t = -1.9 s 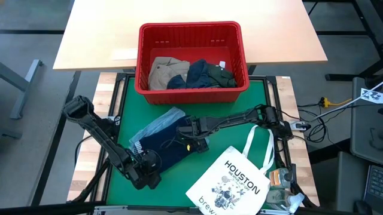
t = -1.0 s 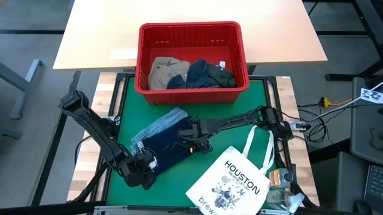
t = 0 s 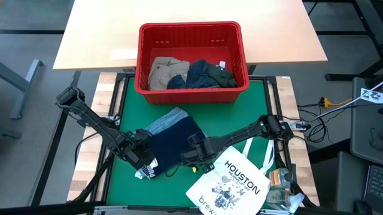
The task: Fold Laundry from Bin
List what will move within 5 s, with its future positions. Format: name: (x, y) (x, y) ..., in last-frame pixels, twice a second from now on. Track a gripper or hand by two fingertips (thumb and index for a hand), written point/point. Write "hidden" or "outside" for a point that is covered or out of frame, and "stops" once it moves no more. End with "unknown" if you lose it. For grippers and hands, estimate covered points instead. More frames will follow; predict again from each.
operator's hand: outside outside outside outside outside (228, 213)/(236, 205) (219, 204)/(228, 196) (210, 194)/(220, 186) (204, 189)/(215, 180) (202, 190)/(214, 181) (208, 190)/(218, 177)
robot's left gripper: (149, 147)/(149, 147) (147, 145)/(147, 145) (147, 146)/(147, 146) (158, 139)/(158, 139) (165, 131)/(166, 133) (169, 126)/(172, 130) stops
robot's right gripper: (198, 156)/(195, 149) (202, 158)/(199, 151) (202, 151)/(199, 143) (204, 127)/(202, 118) (204, 105)/(205, 97) (205, 60)/(209, 53) (204, 54)/(209, 50) (197, 50)/(203, 50) (202, 56)/(208, 55) (200, 57)/(206, 56) (197, 58)/(200, 53)

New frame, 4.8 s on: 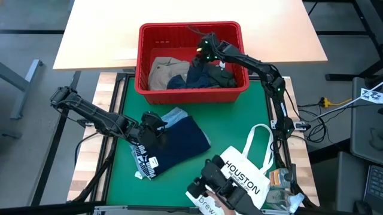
blue shorts with white logo: (191, 76) (191, 76) (191, 76) (191, 76) (193, 76) (196, 73) (204, 67) (208, 65) (205, 62) (210, 58) (202, 64)
operator's hand: (206, 192)/(217, 182) (211, 187)/(220, 171) (213, 187)/(220, 170) (214, 187)/(220, 172) (218, 191)/(225, 175) (225, 200)/(234, 184) (233, 209)/(241, 195) outside outside outside outside
robot's left gripper: (168, 124)/(172, 128) (168, 124)/(172, 128) (168, 124)/(172, 128) (168, 124)/(172, 128) (168, 123)/(172, 127) (168, 122)/(172, 126) (167, 110)/(171, 113) (175, 103)/(179, 108) (190, 110)/(192, 117) (204, 116)/(205, 123) (202, 106)/(206, 112)
robot's right gripper: (196, 57)/(200, 54) (199, 62)/(201, 55) (200, 65)/(201, 58) (202, 70)/(203, 64) (203, 66)/(203, 66) (209, 51)/(209, 51) (215, 38)/(215, 38) (217, 25)/(217, 24) stops

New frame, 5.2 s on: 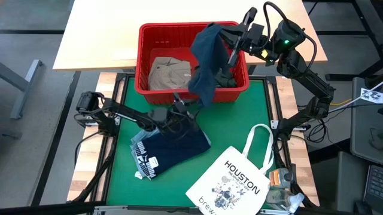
blue shorts with white logo: (208, 63) (211, 69) (200, 88) (190, 110) (204, 128) (196, 125) (191, 123) (191, 124) (192, 126) (193, 128) (193, 129)
robot's left gripper: (201, 99)/(205, 104) (205, 102)/(205, 102) (195, 120)/(195, 121) (177, 138)/(177, 138) (172, 158)/(172, 158) (174, 147)/(174, 147) stops
robot's right gripper: (217, 25)/(217, 24) (215, 29)/(215, 29) (214, 51)/(214, 50) (218, 81)/(218, 80) (212, 104)/(212, 104) (201, 82)/(201, 81) (193, 81)/(193, 80) (198, 82)/(198, 76) (215, 93)/(214, 86) (219, 122)/(217, 115) (211, 133)/(209, 126)

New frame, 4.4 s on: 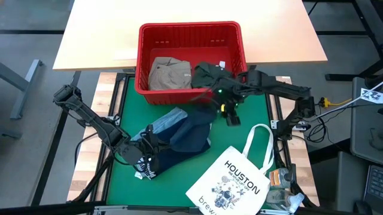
blue shorts with white logo: (193, 128) (193, 129) (193, 130) (193, 131) (193, 131) (194, 137) (193, 139) (192, 141) (193, 144) stops
robot's left gripper: (172, 146)/(172, 146) (172, 146)/(172, 146) (172, 146)/(172, 146) (172, 146)/(172, 146) (172, 145)/(172, 145) (173, 144)/(173, 144) (172, 148)/(172, 148) (172, 148)/(172, 148) (172, 148)/(172, 148) (170, 147)/(170, 147) (170, 137)/(170, 137)
robot's right gripper: (220, 116)/(218, 109) (211, 132)/(209, 126) (211, 134)/(209, 128) (208, 134)/(206, 128) (207, 132)/(207, 131) (213, 129)/(213, 129) (207, 123)/(207, 123) (208, 124)/(208, 124) (212, 127)/(211, 121) (217, 147)/(217, 140) (206, 161)/(205, 154)

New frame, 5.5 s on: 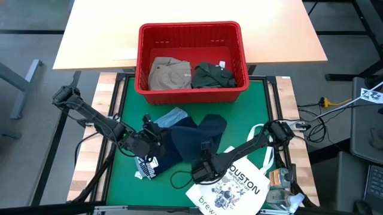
blue shorts with white logo: (197, 140) (200, 142) (202, 145) (203, 153) (202, 156) (202, 156) (203, 156) (203, 155) (203, 155) (203, 155) (199, 153)
robot's left gripper: (172, 130)/(172, 130) (172, 131)/(172, 131) (174, 147)/(174, 147) (171, 168)/(171, 168) (171, 169)/(171, 169) (171, 169)/(171, 169) (172, 166)/(172, 166) stops
robot's right gripper: (202, 158)/(202, 151) (206, 154)/(206, 153) (222, 157)/(222, 156) (222, 167)/(221, 166) (219, 171)/(218, 165) (228, 194)/(226, 187) (216, 179)/(215, 172) (208, 178)/(206, 171) (205, 181)/(203, 175) (204, 179)/(204, 178) (208, 176)/(208, 176)

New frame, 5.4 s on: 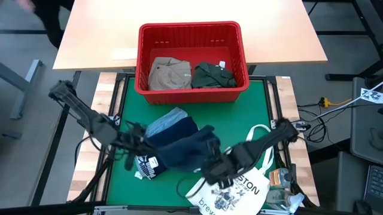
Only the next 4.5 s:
blue shorts with white logo: (188, 150) (174, 130) (161, 107) (158, 104) (163, 118) (167, 117) (165, 111) (166, 121) (168, 130) (169, 134)
passer-by's hand: (34, 7)/(31, 11) outside outside outside outside outside outside outside outside (311, 9)/(300, 8)
robot's left gripper: (161, 152)/(161, 152) (145, 117)/(145, 117) (124, 92)/(124, 92) (119, 87)/(119, 87) (130, 114)/(130, 114) (139, 134)/(139, 134) (131, 118)/(131, 118) (134, 133)/(134, 133) (141, 151)/(141, 151) (143, 165)/(143, 165)
robot's right gripper: (209, 160)/(209, 160) (204, 130)/(204, 129) (192, 99)/(192, 98) (199, 82)/(199, 81) (201, 106)/(201, 105) (196, 93)/(196, 93) (187, 81)/(187, 80) (196, 101)/(196, 101) (206, 120)/(206, 120) (209, 136)/(209, 135)

